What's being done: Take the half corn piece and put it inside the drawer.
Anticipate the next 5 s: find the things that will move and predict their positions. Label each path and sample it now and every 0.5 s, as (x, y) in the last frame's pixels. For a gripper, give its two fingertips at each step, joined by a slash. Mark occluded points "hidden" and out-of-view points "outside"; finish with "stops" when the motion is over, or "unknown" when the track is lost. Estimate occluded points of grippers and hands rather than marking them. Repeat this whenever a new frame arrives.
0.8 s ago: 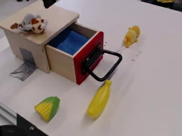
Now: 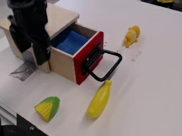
half corn piece: (48, 108) (48, 108) (47, 108) (44, 106) (41, 104) (36, 109) (34, 110) (32, 110) (31, 109) (30, 109) (35, 86)
black robot gripper: (22, 52)/(40, 65) (19, 78)/(35, 93) (20, 94)/(34, 110) (25, 96)/(40, 110) (31, 98)/(45, 110) (34, 98)/(41, 104) (36, 93)/(39, 98) (31, 98)/(40, 104) (26, 102)/(41, 111) (25, 105)/(42, 113) (30, 80)/(48, 88)

